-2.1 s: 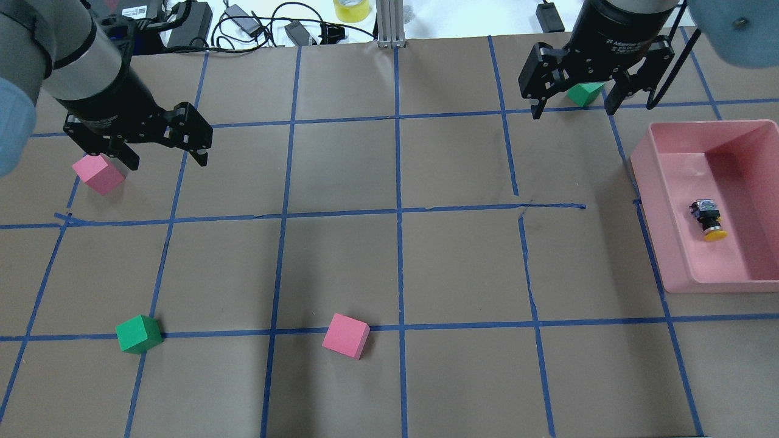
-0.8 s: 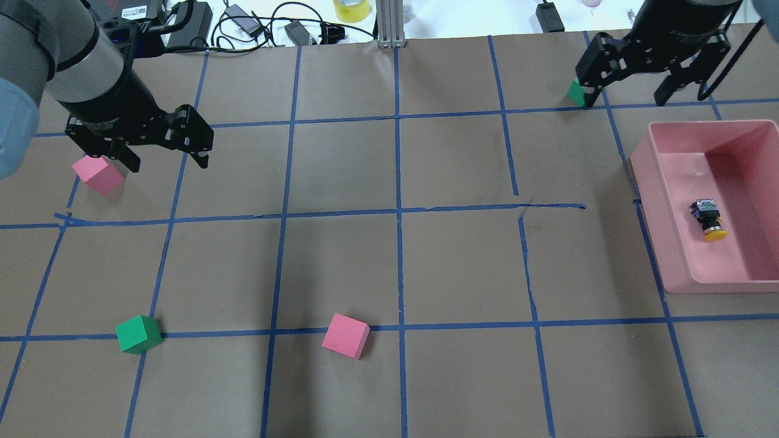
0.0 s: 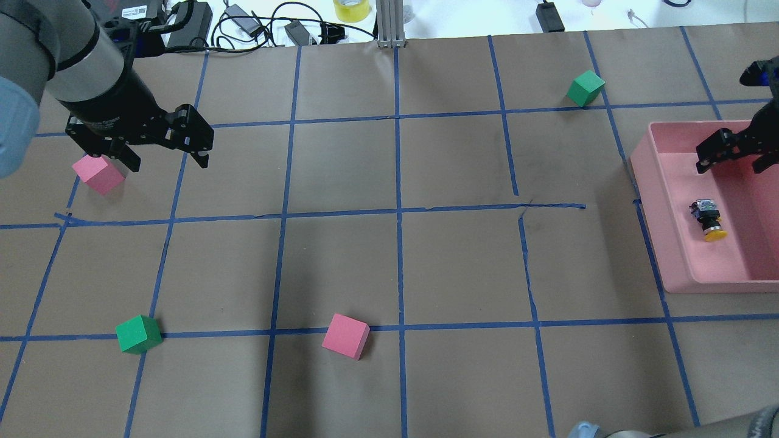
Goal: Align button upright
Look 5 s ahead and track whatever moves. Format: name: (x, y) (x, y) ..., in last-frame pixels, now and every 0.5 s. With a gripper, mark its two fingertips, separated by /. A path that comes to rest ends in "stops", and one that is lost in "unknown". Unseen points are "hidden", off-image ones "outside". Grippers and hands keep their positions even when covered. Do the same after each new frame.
black push button with yellow cap: (708, 219) (708, 219) (708, 219) (708, 219) (708, 219) (708, 219) (707, 220) (714, 215) (735, 196) (703, 148) (584, 145)
robot's right gripper: (701, 165)/(753, 165) (696, 187)/(746, 188) (691, 191)/(739, 193) (688, 192)/(735, 193) (685, 197)/(730, 194) (682, 201)/(725, 196) (685, 204)/(716, 200) (694, 203)/(712, 201) (718, 178)/(737, 175) (690, 129)/(711, 125) (572, 122)/(592, 119)

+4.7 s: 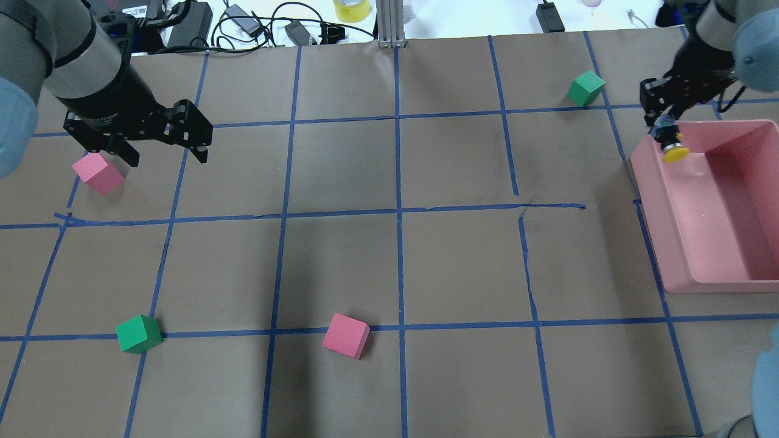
black push button with yellow cap: (668, 139) (536, 149) (453, 172) (392, 195) (388, 207) (390, 214) stops
robot's left gripper: (139, 161)/(202, 157) (137, 158)/(200, 154) (136, 154)/(200, 149) (137, 154)/(201, 149) (138, 156)/(202, 152) (137, 157)/(201, 153) (139, 158)/(202, 154) (142, 163)/(204, 159) (154, 165)/(213, 160) (218, 174)/(272, 167) (284, 204)/(333, 193)
robot's right gripper: (653, 122)/(673, 118) (524, 129)/(544, 126) (425, 155)/(444, 154) (379, 179)/(396, 177) (378, 189)/(395, 187) (379, 198)/(397, 197) (368, 193)/(406, 188) (415, 157)/(464, 150) (481, 135)/(542, 125) (512, 103)/(577, 92) (513, 103)/(578, 92)

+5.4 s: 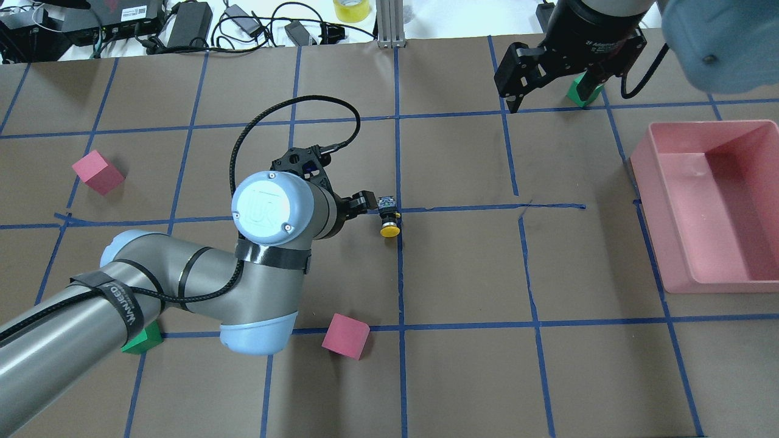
black push button with yellow cap: (388, 217) (388, 217) (388, 217) (388, 217) hidden (393, 218) (392, 206) (392, 194) (396, 198) (400, 209) (402, 217)
robot's left gripper: (315, 223)/(360, 206) (340, 233)/(383, 217) (359, 224)/(400, 209) (369, 222)/(409, 209) (377, 223)/(407, 214) (385, 224)/(399, 218) (387, 210)/(400, 201) (383, 196)/(391, 181) (403, 209)/(408, 194) (408, 220)/(412, 204) (404, 226)/(407, 211)

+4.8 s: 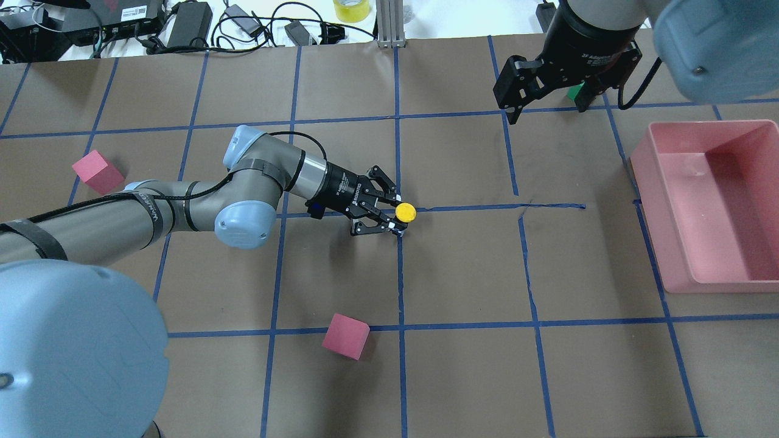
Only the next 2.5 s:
robot's left gripper: (405, 225)/(409, 210) (398, 226)/(401, 210) (379, 228)/(387, 190) (335, 192)/(347, 151) (234, 156)/(268, 125) (123, 123)/(180, 108)

